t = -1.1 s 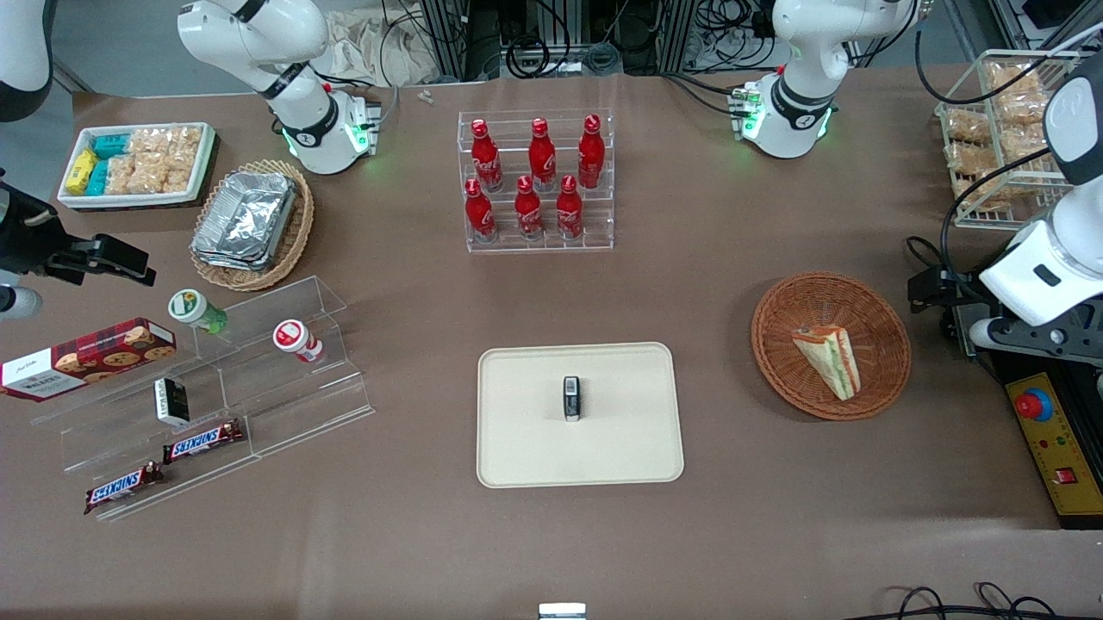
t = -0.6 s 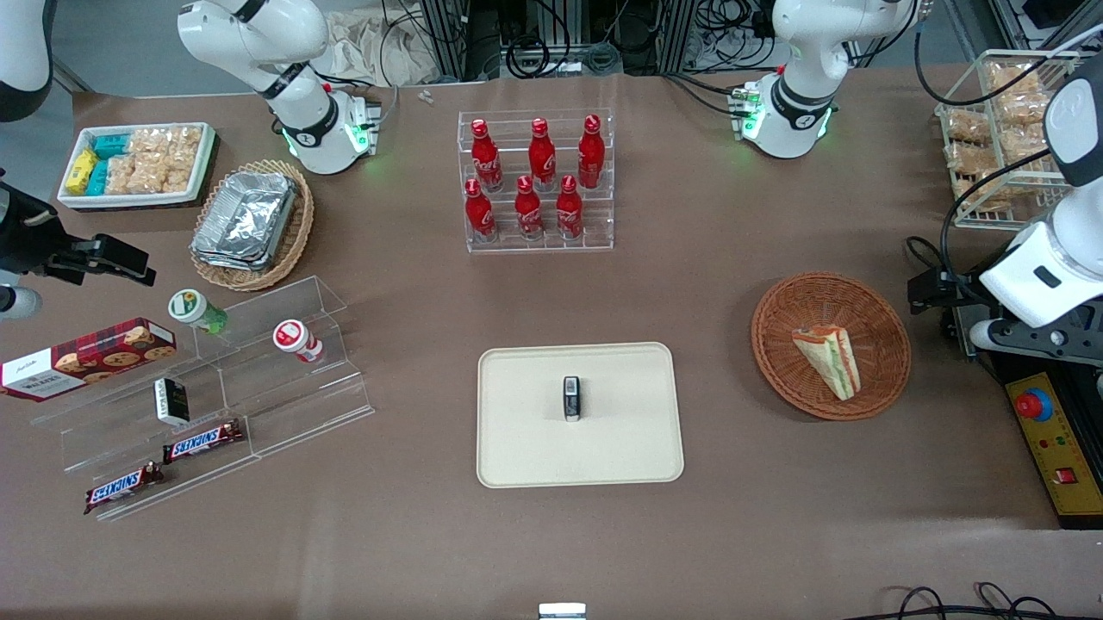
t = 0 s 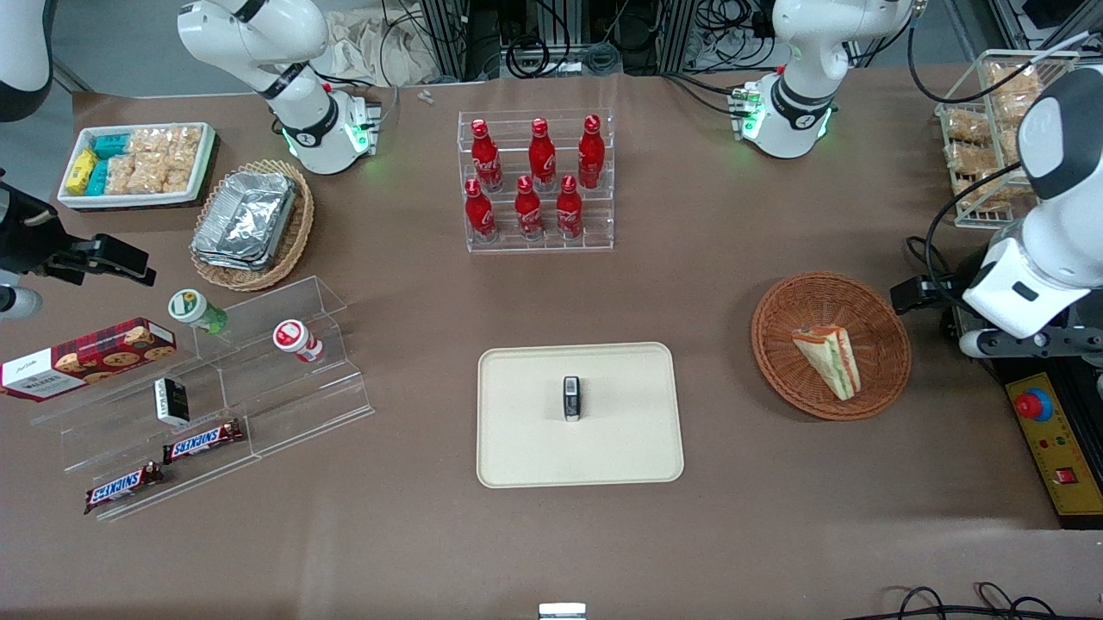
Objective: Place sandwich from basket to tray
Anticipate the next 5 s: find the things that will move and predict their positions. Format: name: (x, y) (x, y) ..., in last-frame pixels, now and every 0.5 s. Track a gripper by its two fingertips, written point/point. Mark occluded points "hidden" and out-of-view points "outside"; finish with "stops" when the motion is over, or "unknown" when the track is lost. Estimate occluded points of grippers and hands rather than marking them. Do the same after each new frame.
wrapped triangular sandwich: (831, 358) (831, 358) (831, 358) (831, 358) (831, 358) (831, 358) (831, 358) (832, 358) (843, 354) (882, 340) (817, 348)
gripper: (897, 311)/(963, 308) (876, 311)/(934, 299) (855, 334)/(902, 313) (841, 337)/(882, 312) (825, 339)/(863, 315) (821, 345)/(855, 321) (816, 351)/(846, 325) (822, 347)/(834, 336) (826, 348)/(833, 342) (871, 326)/(878, 321) (881, 305)/(891, 301)

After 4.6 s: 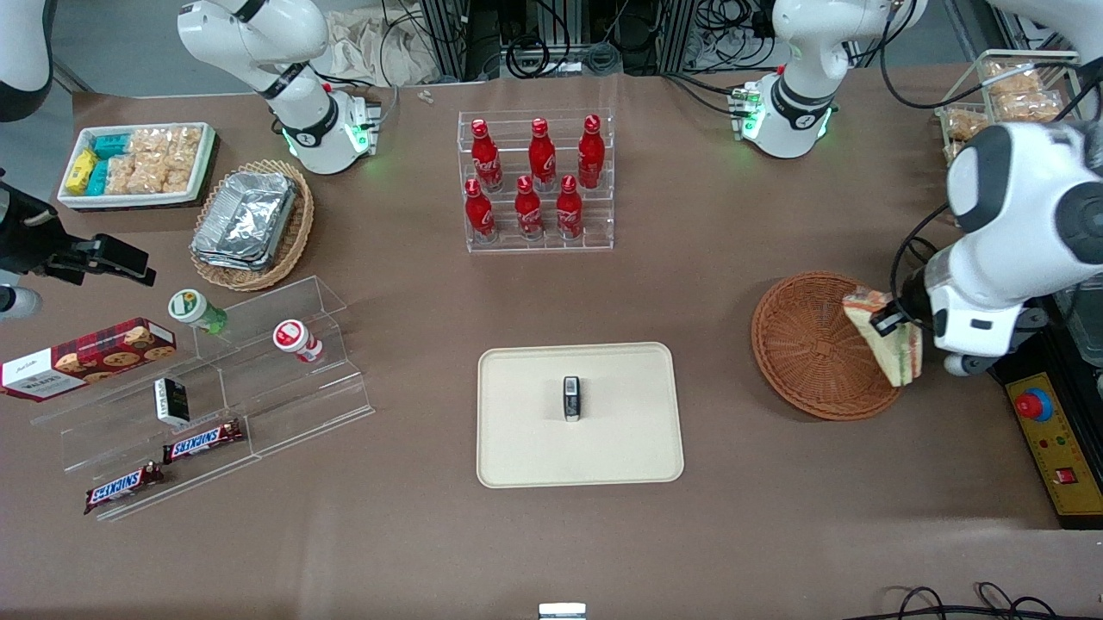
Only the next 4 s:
wrapped triangular sandwich: (888, 338) (805, 350) (723, 363) (667, 385) (650, 402) stops
gripper: (880, 321)/(887, 316) (867, 305)/(877, 301) (723, 329)/(733, 327) (651, 373)/(659, 372) (644, 388)/(652, 387) (634, 394)/(671, 389) (633, 402)/(681, 394) (700, 381)/(757, 371) (814, 329)/(876, 327)

